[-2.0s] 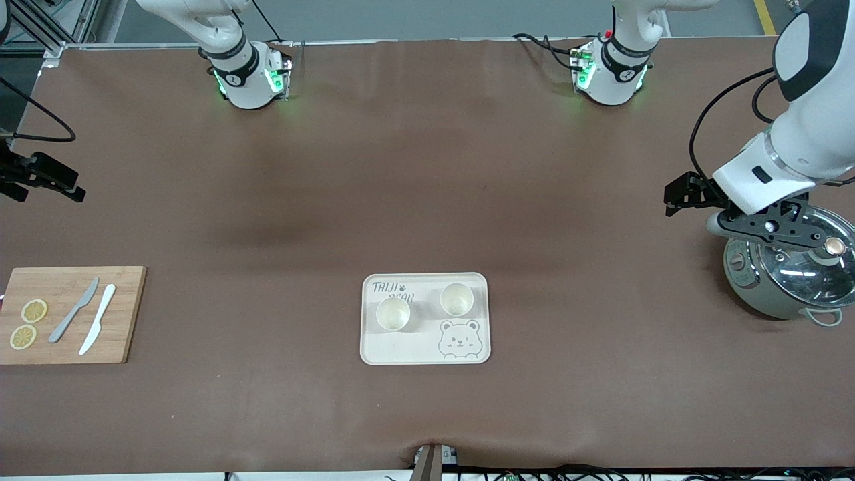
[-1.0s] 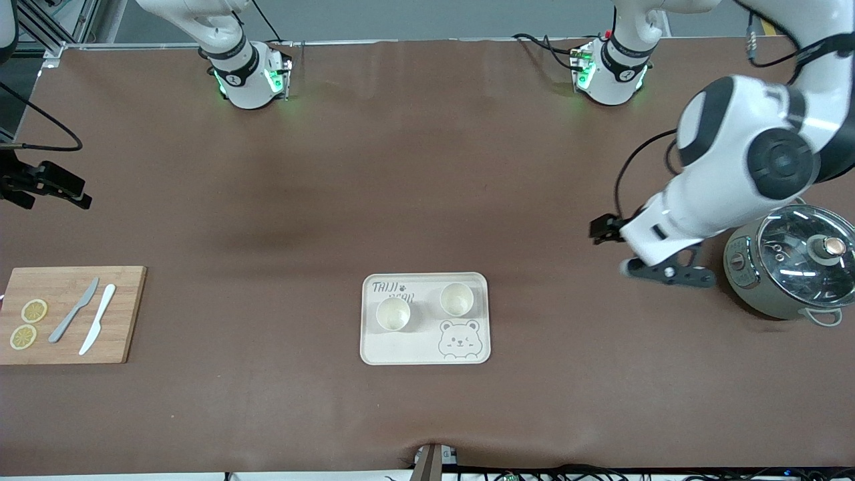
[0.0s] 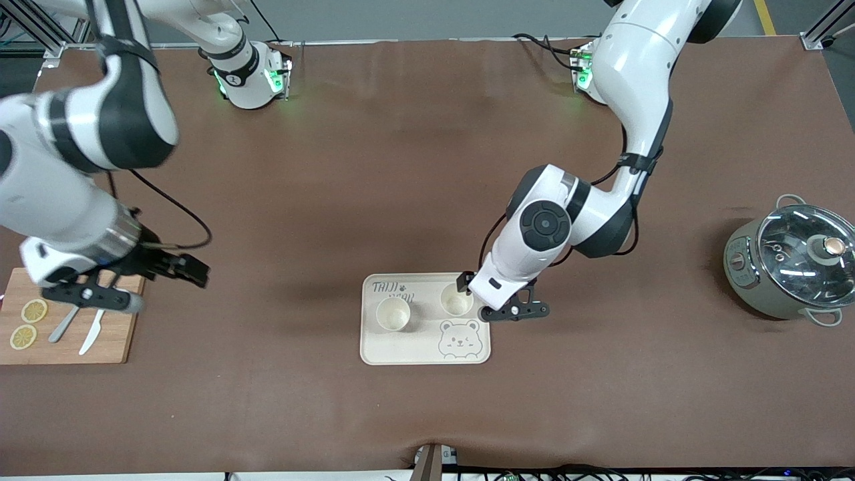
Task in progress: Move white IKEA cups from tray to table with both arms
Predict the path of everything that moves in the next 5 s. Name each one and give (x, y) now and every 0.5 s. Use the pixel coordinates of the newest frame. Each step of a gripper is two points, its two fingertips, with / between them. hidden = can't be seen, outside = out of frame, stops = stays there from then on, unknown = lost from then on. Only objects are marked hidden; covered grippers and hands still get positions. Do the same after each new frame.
white cup: (393, 314) (393, 314) (393, 314) (393, 314) (393, 314) (393, 314) (393, 314) (394, 312) (386, 311) (369, 310) (318, 314)
white cup: (457, 299) (457, 299) (457, 299) (457, 299) (457, 299) (457, 299) (463, 297) (507, 286) (545, 270) (565, 255) (574, 246)
robot's left gripper: (468, 291)/(508, 289) (455, 292)/(493, 290) (455, 292)/(492, 290) (453, 297)/(489, 295) (451, 297)/(485, 295) (464, 299)/(472, 298) (467, 302)/(468, 302) (514, 288)/(516, 288) (578, 270)/(579, 270) (590, 254)/(591, 254) (584, 252)/(585, 252)
robot's right gripper: (155, 275)/(201, 281) (250, 315)/(291, 326) (312, 314)/(351, 319) (337, 311)/(375, 314) (346, 311)/(383, 314) (360, 309)/(395, 311) (363, 310)/(397, 312) (380, 311)/(392, 312) (387, 312)/(388, 312) (381, 313)/(383, 313) (304, 321)/(306, 321)

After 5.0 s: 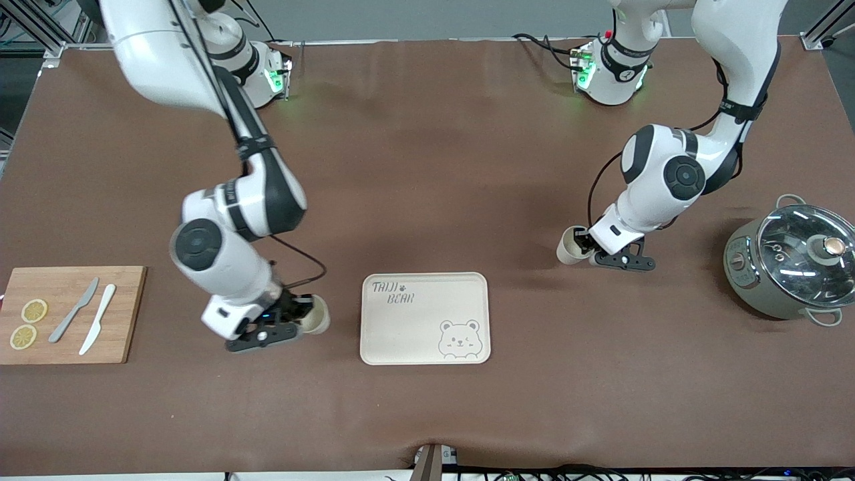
white cup: (310, 315) (223, 319) (204, 318) (209, 322) (213, 326) stops
robot's left gripper: (583, 251)/(584, 251) (580, 250)/(581, 250) (583, 253)/(584, 253) (585, 255)/(586, 255) (580, 253)/(603, 257) (597, 240)/(633, 246) (609, 239)/(648, 244) (662, 255)/(710, 258) (717, 235)/(771, 241) (721, 223)/(776, 232) (721, 221)/(777, 230)
robot's right gripper: (295, 322)/(296, 322) (210, 331)/(211, 331) (192, 330)/(193, 330) (200, 335)/(202, 334) (203, 337)/(204, 336) (198, 341)/(210, 332) (174, 356)/(208, 332) (146, 336)/(183, 309) (60, 252)/(113, 235) (36, 187)/(92, 182) (23, 173)/(79, 172)

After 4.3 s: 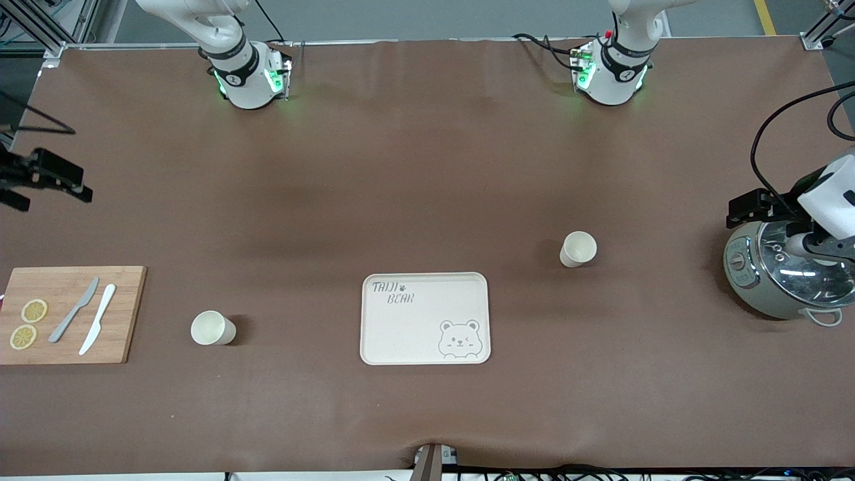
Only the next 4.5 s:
robot's left gripper: (729, 224)/(784, 232) (715, 223)/(771, 231) (719, 221)/(774, 230) (711, 221)/(765, 230) (711, 221)/(766, 230) (696, 221)/(751, 228) (697, 222)/(753, 229) (690, 220)/(748, 229) (690, 215)/(749, 225) unknown
robot's right gripper: (32, 205)/(90, 196) (30, 175)/(86, 172) (18, 173)/(74, 173) (10, 172)/(66, 173) stops

